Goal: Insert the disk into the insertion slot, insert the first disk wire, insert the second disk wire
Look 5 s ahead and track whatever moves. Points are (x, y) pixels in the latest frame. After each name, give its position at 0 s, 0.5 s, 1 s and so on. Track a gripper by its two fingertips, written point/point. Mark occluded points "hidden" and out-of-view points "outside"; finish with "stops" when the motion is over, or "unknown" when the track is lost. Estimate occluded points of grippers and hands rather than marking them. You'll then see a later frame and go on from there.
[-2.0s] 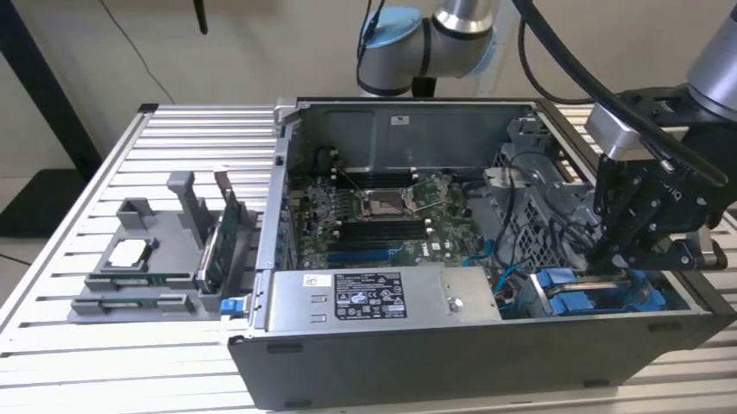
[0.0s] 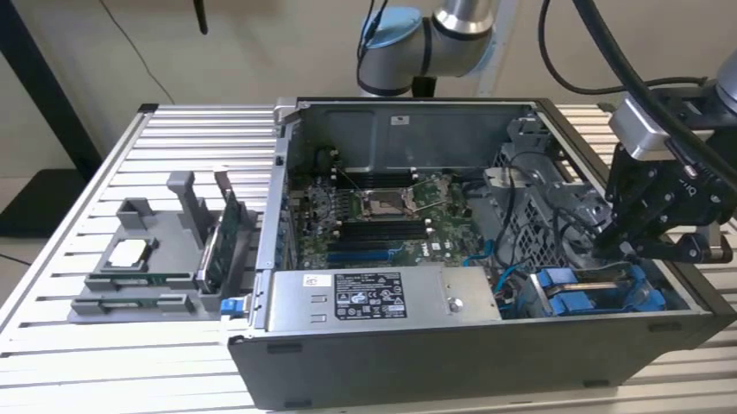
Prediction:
gripper: (605, 245)/(610, 253) (609, 245)/(613, 252) (612, 244)/(616, 252) (612, 245)/(617, 252) (613, 248)/(618, 256) (614, 254)/(619, 262) stops

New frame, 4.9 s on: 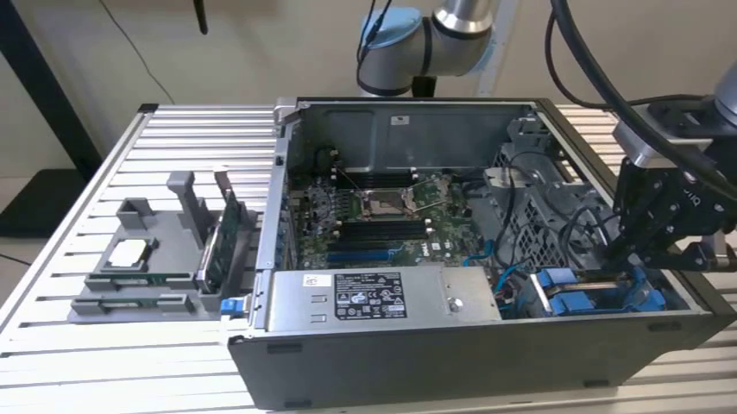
gripper: (615, 258)/(619, 266) (614, 259)/(619, 267) (614, 260)/(618, 268) (614, 260)/(618, 268) (613, 261)/(617, 269) (612, 261)/(616, 269) (611, 263)/(615, 271) (609, 265)/(613, 273) (611, 258)/(618, 271) (617, 250)/(625, 263) (624, 241)/(632, 254)

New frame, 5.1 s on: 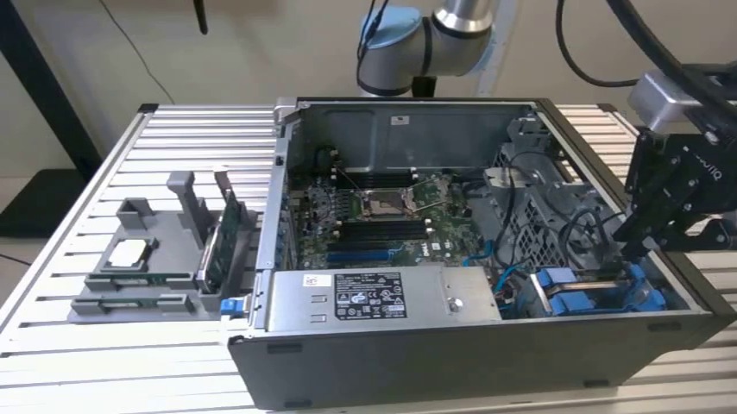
gripper: (625, 239)/(633, 253) (629, 231)/(637, 245) (627, 225)/(635, 238) (631, 223)/(639, 236) (638, 222)/(647, 235) (641, 218)/(650, 231) (646, 215)/(654, 228) (648, 217)/(656, 230) (651, 222)/(659, 235) (649, 220)/(655, 232) (650, 223)/(653, 228)

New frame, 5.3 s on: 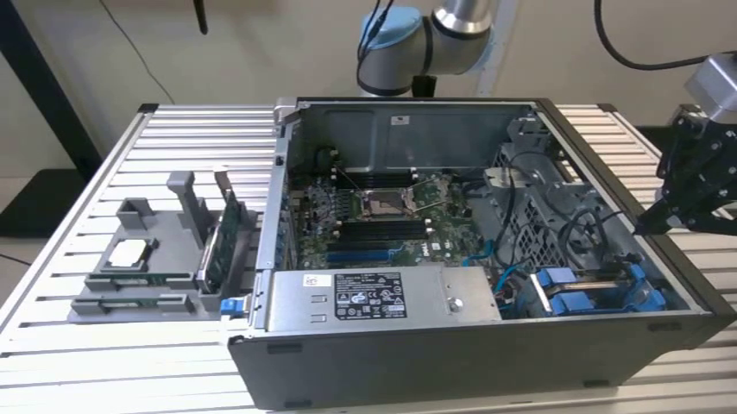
thin black disk wire: (599, 222) (592, 221) (583, 219) (571, 218) (561, 217) (560, 219) (561, 220) (561, 222) stops
gripper: (649, 223)/(652, 228) (641, 222)/(644, 227) (629, 220)/(632, 225) (615, 217)/(617, 222) (602, 218)/(604, 223) (603, 219)/(605, 224) (603, 223)/(605, 228) (601, 226)/(604, 231) (599, 229)/(601, 234) (597, 232)/(599, 237) (595, 234)/(598, 238)

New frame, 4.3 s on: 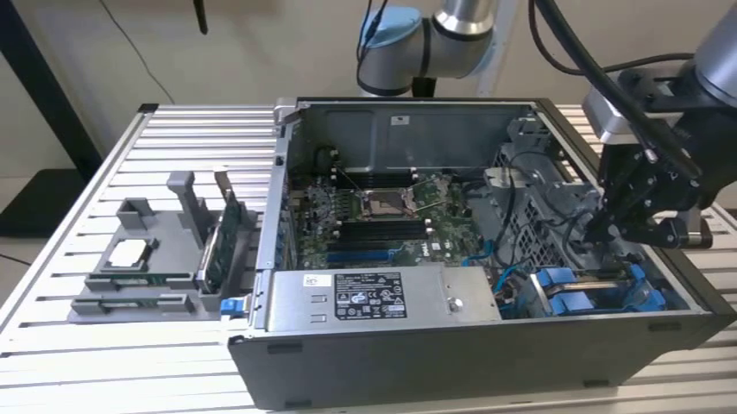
gripper: (598, 231)/(600, 236) (596, 233)/(598, 238) (595, 234)/(598, 239) (595, 236)/(597, 241) (595, 238)/(597, 243) (595, 238)/(597, 243) (595, 239)/(597, 244) (596, 242)/(598, 247) (597, 246)/(599, 251) (596, 249)/(598, 254) (598, 256)/(600, 261)

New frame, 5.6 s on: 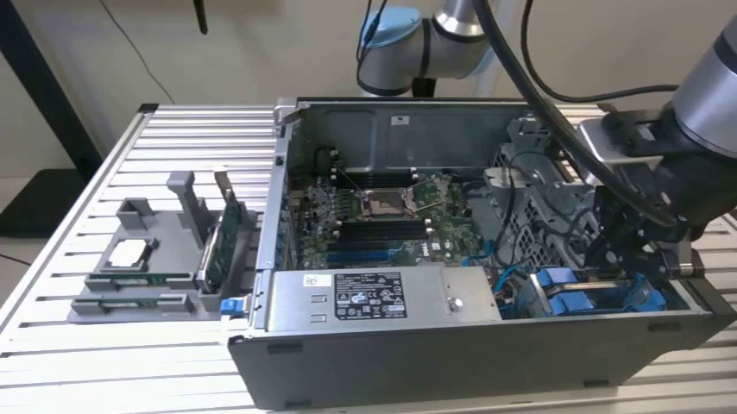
gripper: (598, 255)/(600, 260) (602, 255)/(604, 260) (602, 256)/(604, 261) (602, 258)/(605, 263) (603, 260)/(605, 265) (603, 260)/(605, 265) (603, 261)/(605, 266) (601, 264)/(603, 269) (604, 255)/(610, 266) (611, 245)/(617, 257) (616, 239)/(622, 251)

